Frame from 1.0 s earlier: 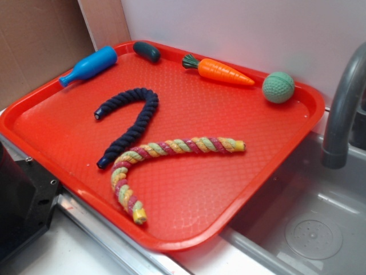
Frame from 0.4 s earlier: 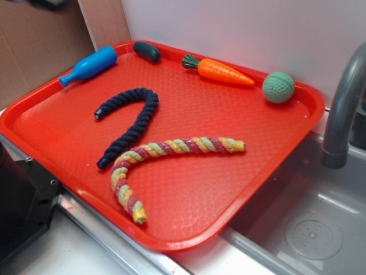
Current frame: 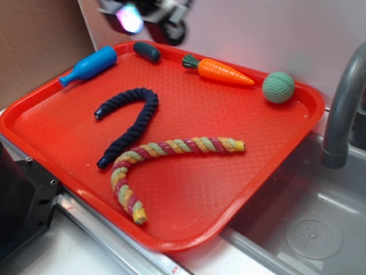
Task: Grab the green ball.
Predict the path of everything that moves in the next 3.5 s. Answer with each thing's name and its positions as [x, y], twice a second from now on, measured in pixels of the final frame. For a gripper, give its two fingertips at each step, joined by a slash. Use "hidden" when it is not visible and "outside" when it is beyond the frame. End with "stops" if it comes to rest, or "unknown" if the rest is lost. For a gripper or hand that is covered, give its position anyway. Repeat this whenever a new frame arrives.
green ball: [278, 88] [278, 88] [278, 88] [278, 88] [278, 88] [263, 76] [198, 24] hidden
orange toy carrot: [218, 70] [218, 70] [218, 70] [218, 70] [218, 70] [206, 74] [208, 72] [213, 70]
robot's right gripper: [134, 31]/[168, 38] [195, 43]/[227, 54] [229, 71]/[261, 91] [252, 89]/[284, 110] [263, 93]/[296, 111] [268, 94]/[289, 104] [201, 41]/[219, 42] outside

